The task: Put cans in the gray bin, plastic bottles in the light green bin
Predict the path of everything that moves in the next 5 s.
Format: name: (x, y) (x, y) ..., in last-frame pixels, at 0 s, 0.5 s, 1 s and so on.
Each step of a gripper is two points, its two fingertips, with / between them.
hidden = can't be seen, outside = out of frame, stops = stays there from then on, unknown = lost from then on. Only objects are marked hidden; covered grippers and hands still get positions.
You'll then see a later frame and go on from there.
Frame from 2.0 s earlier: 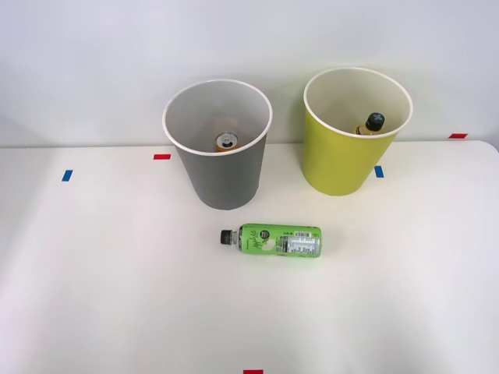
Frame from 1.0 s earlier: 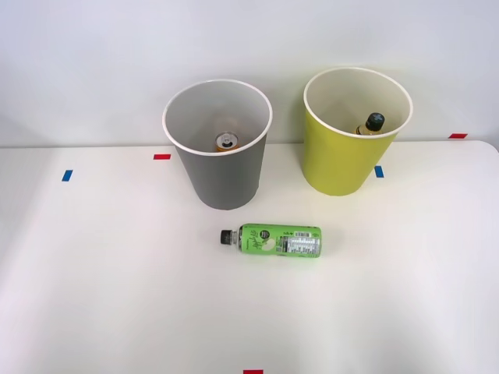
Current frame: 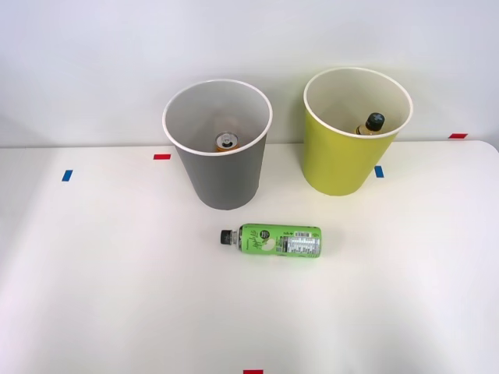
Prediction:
robot's right gripper: outside outside outside outside/(444, 364) (366, 336)/(428, 311) (341, 289)/(394, 257) (320, 270)/(357, 225) (309, 272)/(329, 217) (316, 279)/(321, 220) (306, 275)/(299, 220) (282, 271)/(276, 219)

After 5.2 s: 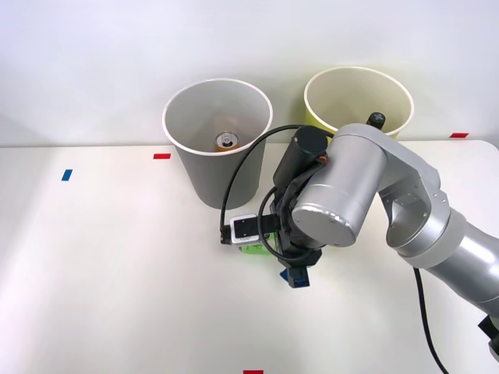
green-labeled plastic bottle: (272, 241) (272, 241) (273, 242) (273, 241) (274, 238) (276, 238) (256, 227) (235, 190) (239, 131) (269, 69) (322, 34)
robot's right gripper: (282, 272)/(273, 221) (270, 275)/(264, 226) (270, 273)/(265, 226) (259, 266)/(258, 221) (256, 248)/(256, 234) (253, 241)/(254, 232) (230, 230)/(234, 221) (199, 181)/(206, 173) (205, 120)/(213, 115) (242, 34)/(252, 31) outside

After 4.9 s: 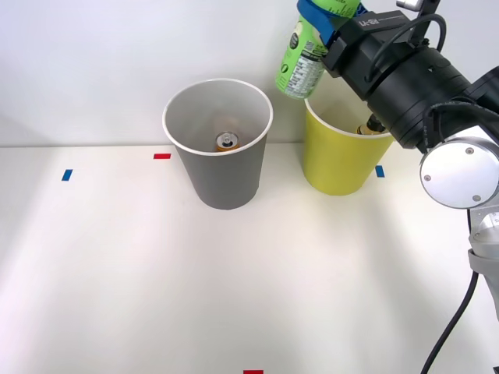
green-labeled plastic bottle: (317, 33) (356, 45) (372, 46) (365, 44) (351, 82) (340, 132) (337, 125) (336, 120) (337, 120) (339, 119) (344, 120)
robot's right gripper: outside (352, 15)/(364, 13) (369, 21)/(380, 19) (358, 13)/(369, 11) (332, 18)/(380, 10) (327, 40)/(382, 28) (344, 98)/(400, 84) (369, 171)/(422, 162) (377, 218)/(429, 217) (382, 243)/(435, 246) (383, 249)/(439, 252)

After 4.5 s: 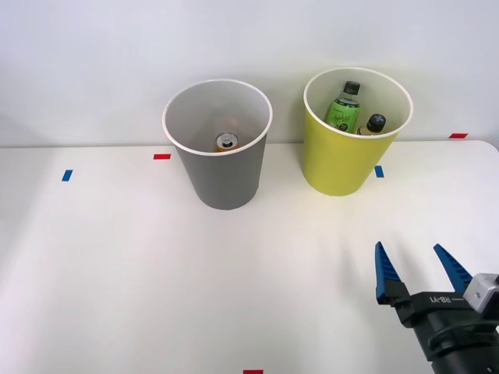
green-labeled plastic bottle: (339, 119) (344, 121) (349, 122) (353, 123) stops
robot's right gripper: (382, 244)/(436, 247) (384, 249)/(439, 252) (388, 278)/(449, 273) (415, 302)/(485, 302) (408, 313)/(478, 313) (404, 326)/(473, 324) (405, 335)/(475, 333) stops

